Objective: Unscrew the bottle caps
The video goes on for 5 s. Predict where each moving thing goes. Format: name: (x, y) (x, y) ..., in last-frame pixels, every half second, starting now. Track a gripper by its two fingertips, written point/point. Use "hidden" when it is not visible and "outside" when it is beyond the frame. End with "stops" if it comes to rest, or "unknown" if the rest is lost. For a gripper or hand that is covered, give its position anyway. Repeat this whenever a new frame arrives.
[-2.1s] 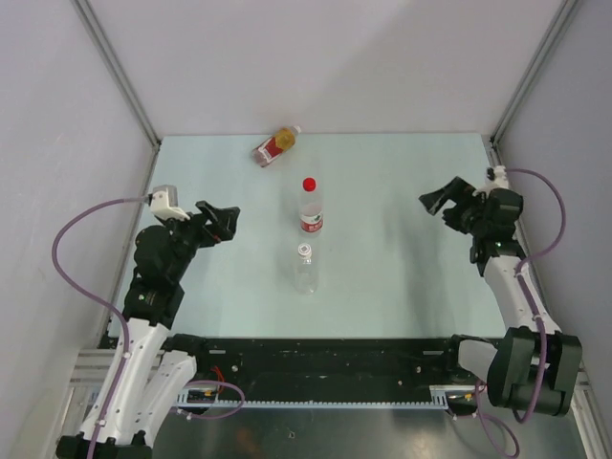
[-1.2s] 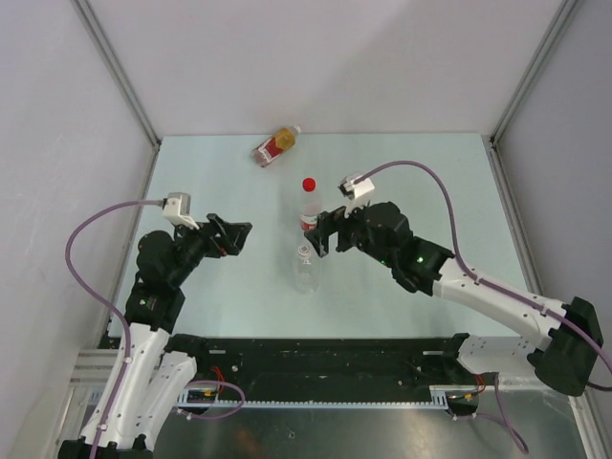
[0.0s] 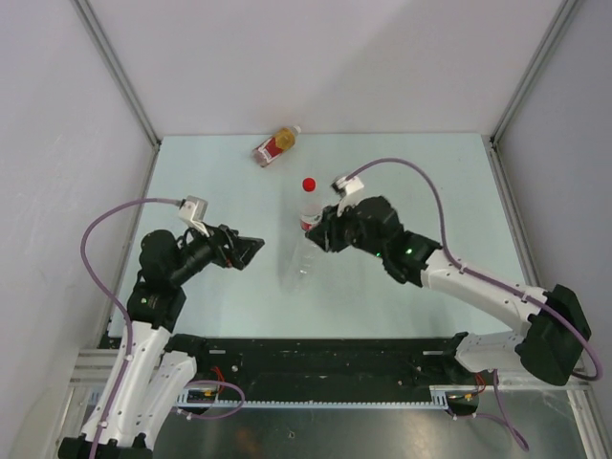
clear unlabeled plastic bottle: (304, 262) (312, 258) (319, 256) (320, 255) (320, 256) (317, 254) (307, 247) (312, 252) stops
white bottle cap: (316, 235) (330, 222) (340, 218) (342, 218) (342, 219) (339, 218) (327, 215) (333, 221) (334, 228) stops
robot's left gripper: (239, 232)/(262, 240) (280, 247)/(297, 264) (317, 256)/(329, 277) (321, 259)/(331, 280) (320, 265)/(325, 276) (316, 265)/(323, 275) (297, 259)/(309, 269) stops
robot's right gripper: (308, 233)/(315, 229) (327, 218)/(330, 216) (335, 214)/(338, 212) (338, 212)/(341, 210) (339, 215)/(341, 214) (336, 213)/(345, 210) (338, 202)/(353, 200) (328, 209)/(343, 210) (331, 220)/(342, 222) stops

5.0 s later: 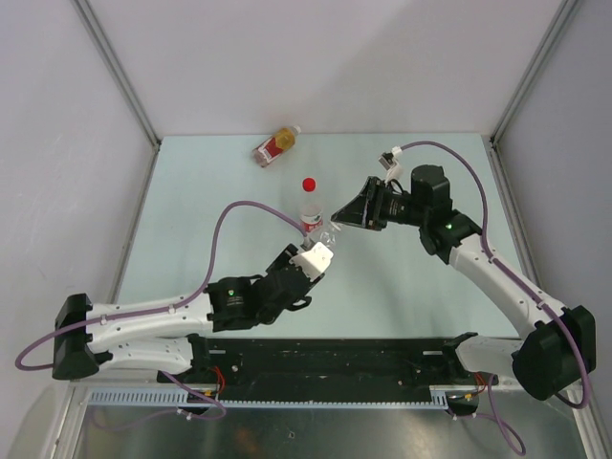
clear unlabeled plastic bottle: (314, 256) (316, 255) (316, 255) (314, 256) (311, 263) (319, 270) (327, 262) (316, 242) (318, 246) stops
white bottle cap: (336, 225) (338, 223) (338, 223) (336, 224) (334, 231) (339, 235) (346, 225) (330, 203) (333, 207) stops
robot's left gripper: (294, 259)/(308, 272) (295, 258)/(309, 270) (295, 257)/(309, 269) (294, 259)/(309, 271) (299, 268)/(311, 282) (315, 277)/(323, 292) (317, 269)/(327, 282) (311, 255)/(325, 265) (313, 257)/(327, 268) stops
robot's right gripper: (332, 217)/(340, 219) (335, 215)/(340, 216) (336, 214)/(341, 216) (333, 216)/(338, 216) (331, 225)/(334, 223) (336, 230)/(339, 224) (338, 204)/(354, 201) (329, 206)/(345, 206) (328, 204)/(341, 204) (328, 202)/(337, 203) (331, 200)/(337, 201)

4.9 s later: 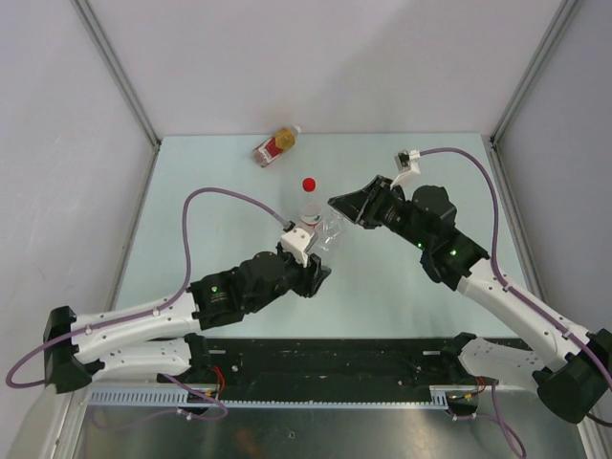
clear unlabeled plastic bottle: (322, 245) (324, 247) (328, 260) (338, 280) (340, 302) (340, 297) (340, 285) (336, 261) (328, 250) stops
white bottle cap: (336, 207) (338, 208) (343, 221) (356, 236) (365, 259) (365, 255) (362, 243) (352, 221) (346, 216) stops
robot's left gripper: (315, 259)/(330, 269) (317, 261)/(332, 272) (323, 268)/(335, 281) (342, 285)/(346, 302) (349, 316)/(345, 335) (350, 309)/(347, 328) (345, 288)/(348, 307) (327, 266)/(338, 279) (316, 259)/(330, 270) stops
robot's right gripper: (331, 200)/(337, 201) (334, 203)/(339, 204) (337, 213)/(342, 211) (345, 230)/(346, 223) (356, 267)/(352, 254) (359, 260)/(352, 230) (364, 229)/(367, 204) (347, 209)/(359, 203) (343, 208)/(357, 207) (342, 209)/(350, 210) (343, 209)/(348, 210)

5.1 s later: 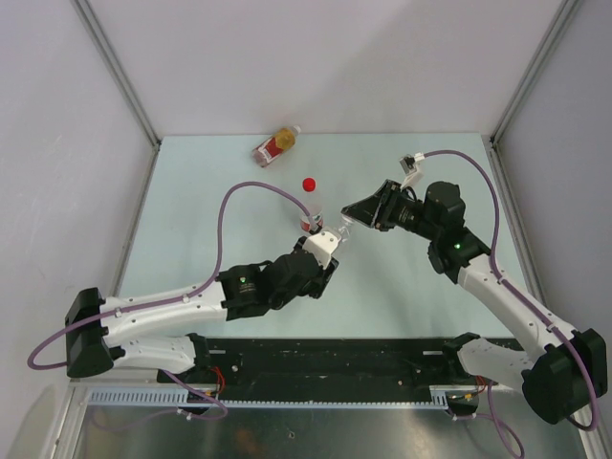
clear unlabeled plastic bottle: (328, 251) (331, 266) (336, 295) (336, 311) (334, 296) (331, 275) (328, 257) (323, 252) (323, 254) stops
white bottle cap: (347, 218) (349, 226) (356, 251) (358, 269) (352, 254) (347, 235) (346, 221) (343, 218) (343, 221) (346, 224) (346, 226)
robot's left gripper: (316, 262)/(331, 273) (323, 269)/(336, 282) (344, 298)/(346, 316) (344, 321)/(340, 341) (345, 301)/(345, 321) (331, 277)/(338, 294) (320, 266)/(333, 279) (309, 261)/(324, 272) (310, 262)/(325, 273) stops
robot's right gripper: (343, 210)/(348, 210) (341, 216)/(343, 213) (348, 250)/(346, 239) (351, 277)/(346, 263) (354, 260)/(348, 224) (352, 244)/(353, 215) (346, 222)/(360, 207) (344, 217)/(361, 209) (343, 214)/(359, 211) (345, 215)/(350, 215) (344, 215)/(349, 215)

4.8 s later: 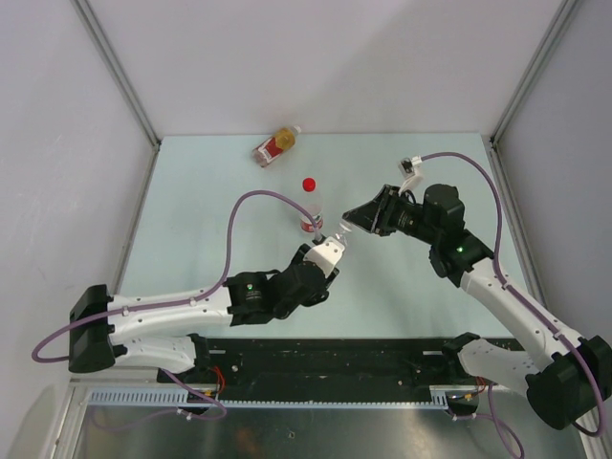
clear unlabeled plastic bottle: (326, 257) (326, 257) (330, 267) (332, 285) (334, 301) (336, 318) (340, 306) (336, 285) (331, 280) stops
white bottle cap: (346, 226) (346, 226) (345, 231) (348, 245) (351, 261) (355, 277) (328, 271) (317, 237) (339, 238) hidden hidden
robot's left gripper: (311, 266)/(326, 277) (313, 267)/(327, 279) (323, 277)/(336, 290) (343, 300)/(347, 317) (343, 329)/(339, 348) (344, 328)/(340, 347) (348, 312)/(348, 330) (334, 289)/(342, 304) (331, 283)/(339, 297) (328, 283)/(337, 296) (322, 273)/(341, 300)
robot's right gripper: (345, 215)/(350, 215) (344, 216)/(349, 216) (340, 222)/(344, 219) (343, 245)/(342, 237) (352, 276)/(348, 265) (353, 277)/(345, 257) (352, 251)/(350, 217) (350, 225)/(361, 204) (337, 242)/(345, 221) (333, 246)/(335, 241) (333, 247)/(336, 239)

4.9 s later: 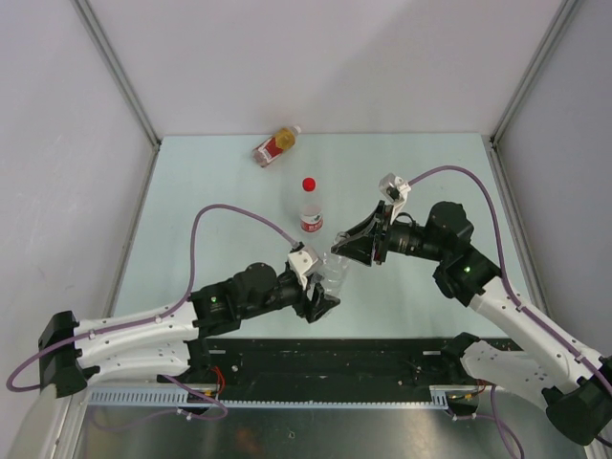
clear unlabeled plastic bottle: (330, 280) (343, 267) (361, 247) (385, 233) (388, 241) stops
robot's left gripper: (325, 278)/(340, 299) (309, 259)/(333, 284) (299, 256)/(325, 278) (303, 259)/(329, 282) (304, 261)/(329, 285) (304, 262)/(329, 285) (303, 261)/(329, 282) (294, 234)/(323, 244) (297, 208)/(328, 217) (301, 205)/(326, 213) (310, 208)/(325, 215)
robot's right gripper: (332, 246)/(336, 239) (339, 241)/(345, 234) (366, 216)/(375, 212) (390, 201)/(401, 201) (394, 207)/(404, 207) (382, 206)/(415, 205) (375, 201)/(407, 196) (373, 206)/(405, 199) stops

